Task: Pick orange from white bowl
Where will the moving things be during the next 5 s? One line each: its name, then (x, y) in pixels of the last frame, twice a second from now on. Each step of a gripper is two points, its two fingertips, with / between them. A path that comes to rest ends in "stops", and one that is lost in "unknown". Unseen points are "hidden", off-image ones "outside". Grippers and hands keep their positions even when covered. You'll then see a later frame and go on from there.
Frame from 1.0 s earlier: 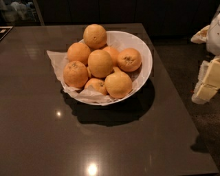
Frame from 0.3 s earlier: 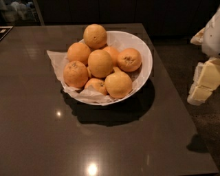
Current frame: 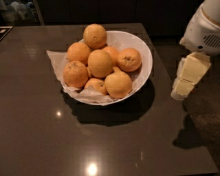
robot gripper with beige fingers: (177, 97)/(181, 43) (170, 92)/(175, 41) (158, 88)/(164, 40) (144, 85)/(151, 38) (129, 82)/(138, 37) (120, 77)/(128, 34) (109, 75)/(115, 34) (102, 74)/(107, 35) (99, 74)/(103, 38) (98, 75)/(103, 41) (97, 77)/(102, 45)

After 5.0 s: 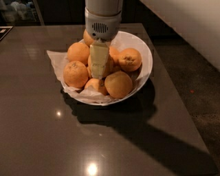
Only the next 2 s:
yellowish orange: (100, 64) (100, 64) (100, 64) (101, 63) (106, 59)
robot gripper with beige fingers: (97, 77)/(102, 45) (97, 78)/(101, 49) (97, 75)/(101, 54) (99, 74)/(103, 53) (104, 70)/(109, 50)

